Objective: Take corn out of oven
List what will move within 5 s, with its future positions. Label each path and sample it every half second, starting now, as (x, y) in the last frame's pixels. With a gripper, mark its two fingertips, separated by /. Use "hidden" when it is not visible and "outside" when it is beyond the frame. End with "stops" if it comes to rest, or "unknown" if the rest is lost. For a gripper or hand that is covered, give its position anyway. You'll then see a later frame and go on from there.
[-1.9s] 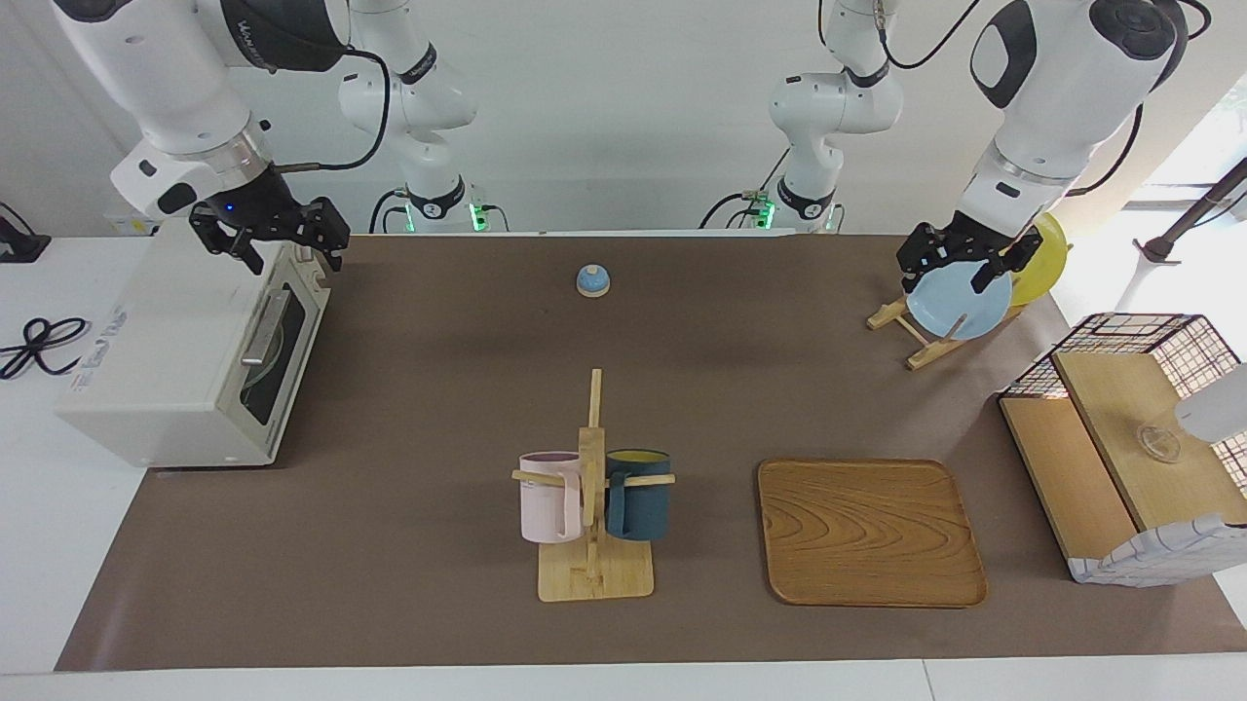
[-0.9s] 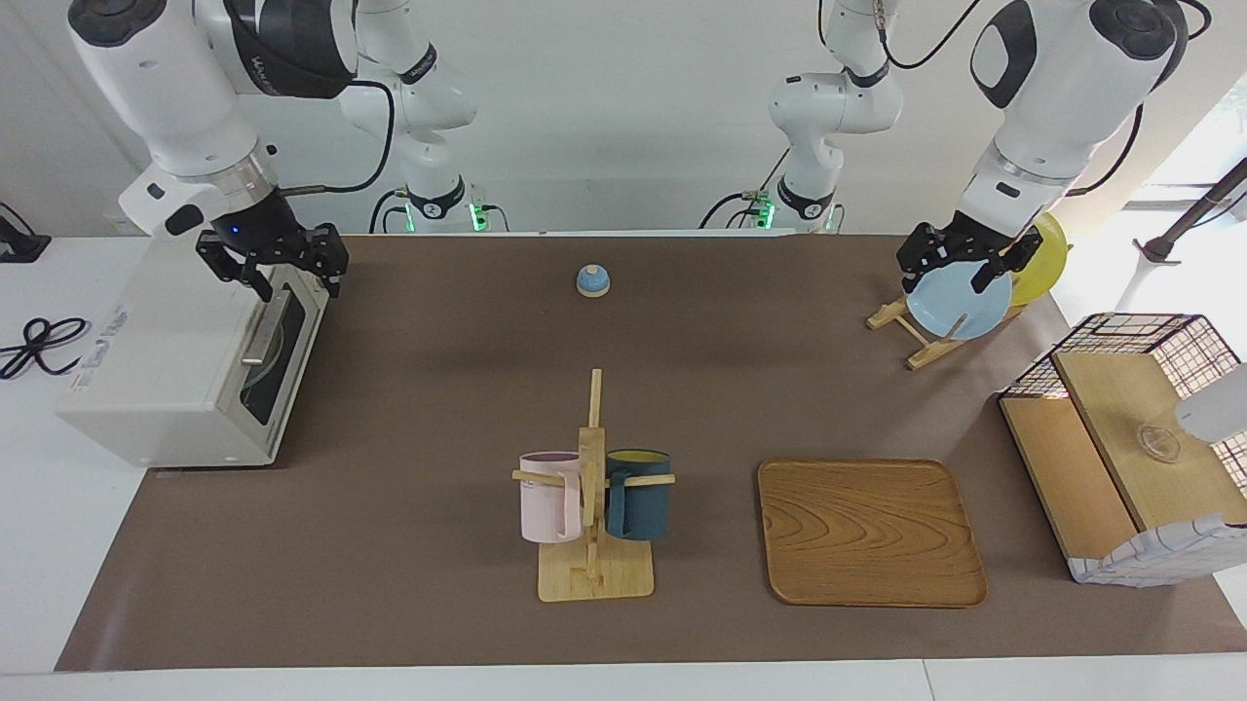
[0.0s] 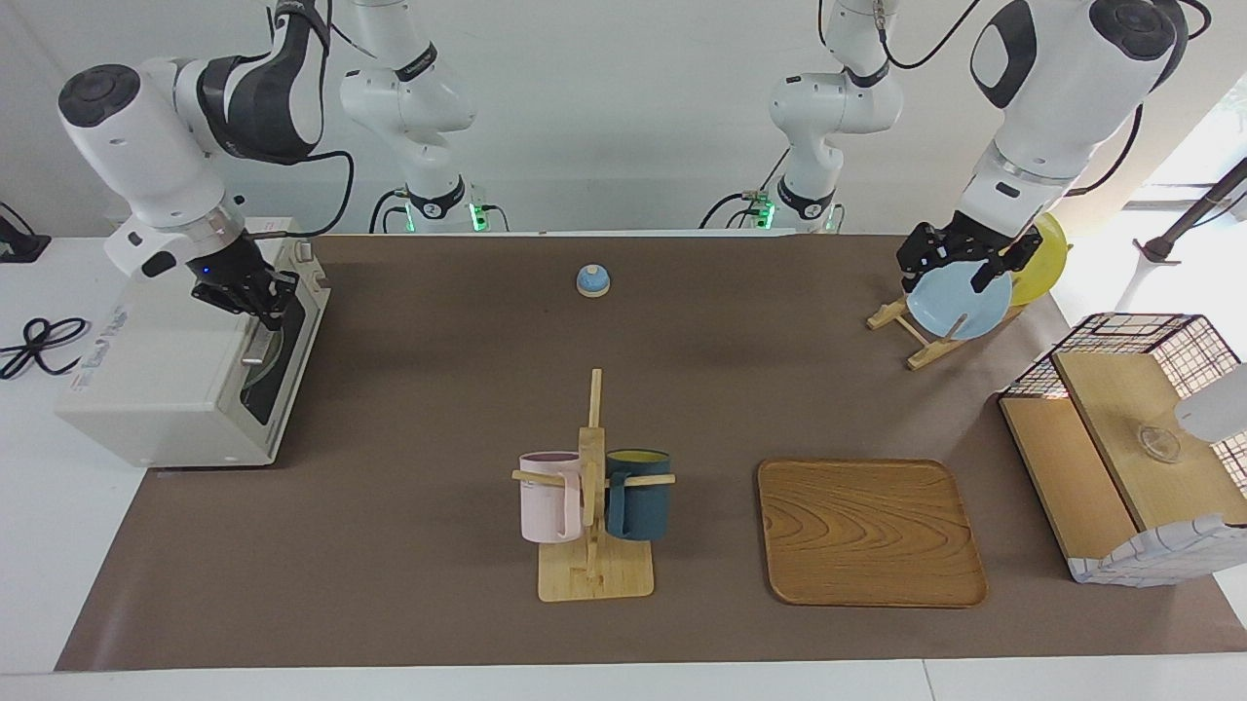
toaster oven door: (281, 358) (281, 358) (281, 358) (281, 358) (289, 358) (308, 362) (325, 370) (337, 379) stops
pale green plate: hidden hidden hidden hidden (246, 350) (252, 350) (262, 350) (270, 351) stops
yellow corn cob: hidden hidden hidden hidden (246, 347) (250, 347) (259, 348) (267, 349) stops
robot's right gripper: (275, 326)/(275, 326) (267, 333)/(268, 333) (267, 333)/(267, 333) (267, 334)/(267, 334) (292, 338)/(293, 338) (335, 352)/(335, 352) (368, 373)/(368, 373) (388, 391)/(388, 391) (395, 400)/(396, 400) (406, 400)/(406, 400) (386, 370)/(387, 370)

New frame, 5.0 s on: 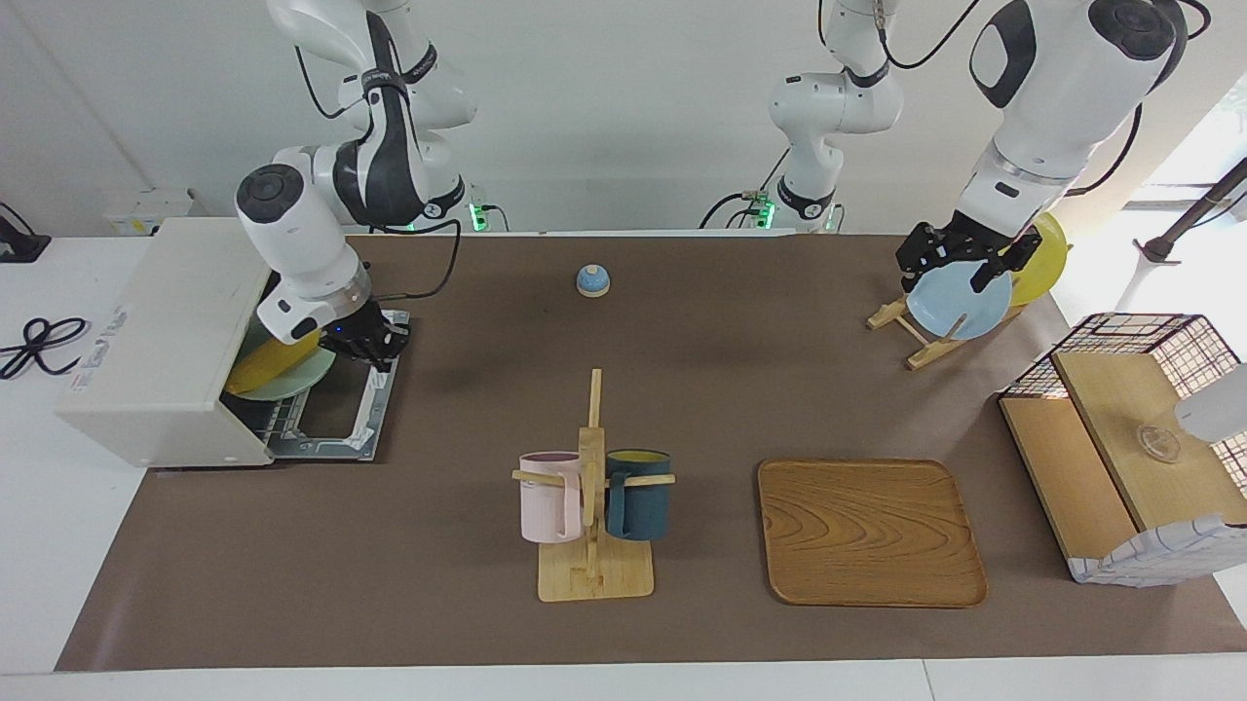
pale green plate: (277, 352) (277, 352) (277, 352) (277, 352) (279, 350) (280, 350) (279, 350) (279, 350) (280, 357) (371, 361) (499, 363)
yellow corn cob: (275, 352) (275, 352) (275, 352) (275, 352) (277, 352) (279, 352) (279, 352) (279, 352) (283, 356) (369, 358) (493, 360)
robot's right gripper: (383, 369)/(386, 369) (323, 362)/(344, 364) (321, 361)/(341, 363) (311, 358)/(330, 360) (315, 359)/(333, 361) (307, 353)/(328, 356) (315, 368)/(333, 370) (322, 367)/(339, 369) (331, 364)/(335, 364) (420, 349)/(422, 349) (559, 357)/(560, 358)

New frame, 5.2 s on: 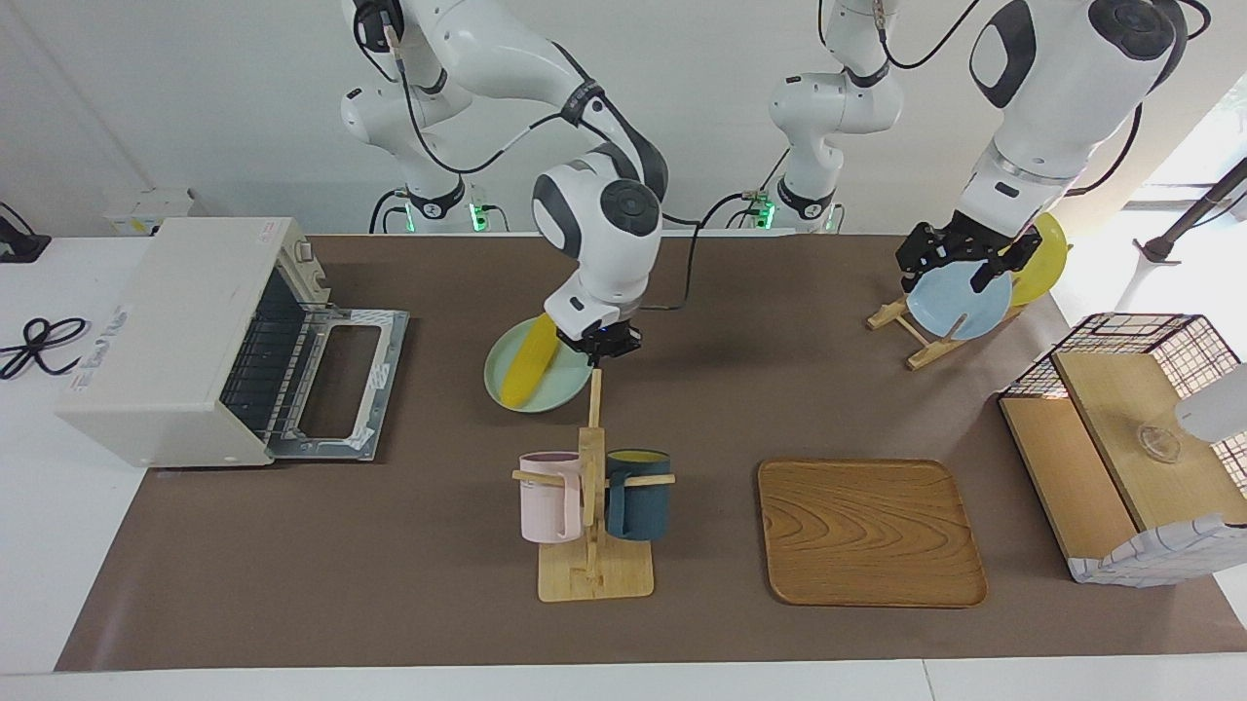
toaster oven door: (343, 384) (343, 384) (343, 384) (343, 384) (343, 384) (343, 384) (337, 379) (308, 363) (284, 358) stops
pale green plate: (538, 364) (592, 377) stops
yellow corn cob: (532, 360) (585, 369) (600, 376) (600, 376) (597, 375) (594, 374) (594, 374) (594, 374) (593, 375) (597, 380) (660, 403)
robot's left gripper: (911, 288)/(976, 287) (911, 288)/(976, 287) (908, 292)/(973, 291) (822, 299)/(886, 309) (698, 323)/(754, 340) (610, 348)/(661, 366) (575, 359)/(623, 376) (571, 358)/(618, 376) (574, 360)/(618, 376) (583, 369)/(610, 377) (636, 381)/(667, 387)
robot's right gripper: (596, 364)/(597, 364) (642, 370)/(647, 370) (622, 375)/(636, 377) (516, 387)/(516, 387) (431, 396)/(431, 396) (401, 394)/(401, 394) (390, 387)/(390, 387) (327, 346)/(327, 346) (276, 326)/(276, 326) (277, 282)/(278, 282) (313, 271)/(324, 270)

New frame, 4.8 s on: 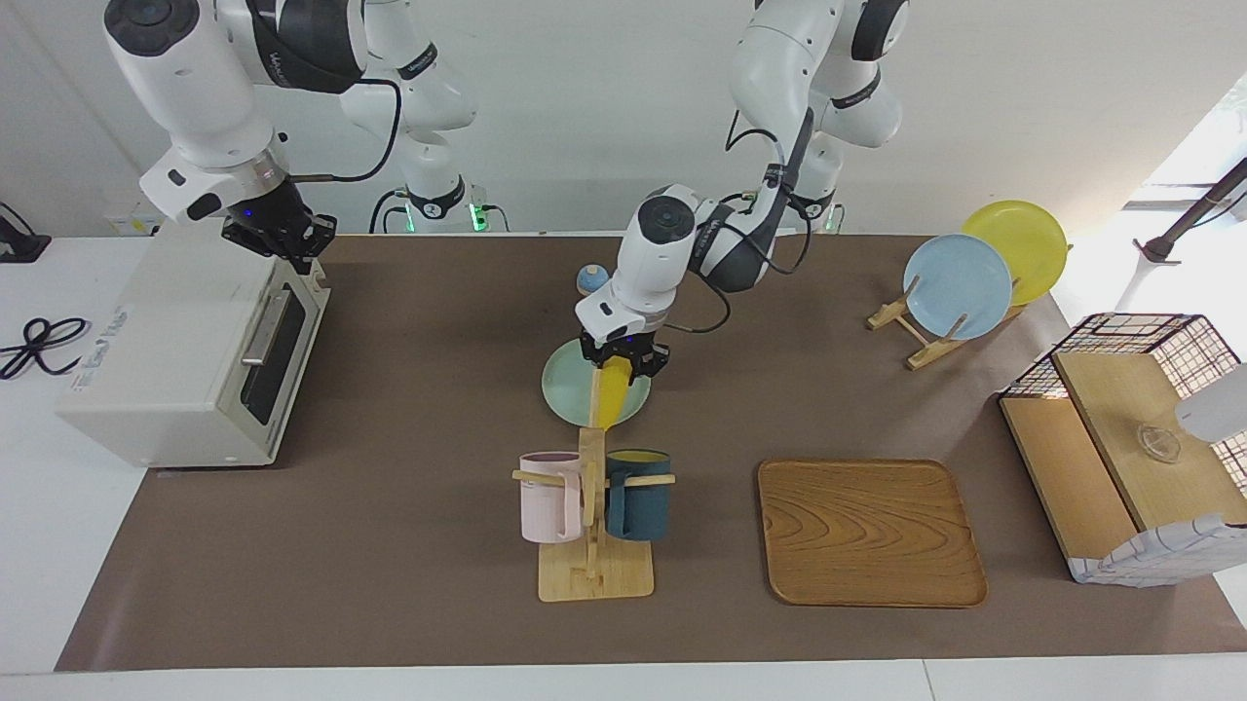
yellow corn cob: (610, 388) (746, 429) (856, 488) (859, 522) (857, 536) stops
robot's left gripper: (600, 377)/(629, 385) (724, 410)/(757, 411) (836, 471)/(869, 470) (847, 522)/(879, 520) (838, 527)/(868, 525) (830, 510)/(885, 508) (880, 428)/(942, 425) (923, 309)/(985, 306) (914, 267)/(976, 263) stops
robot's right gripper: (304, 269)/(305, 269) (312, 269)/(359, 267) (297, 267)/(368, 264) stops

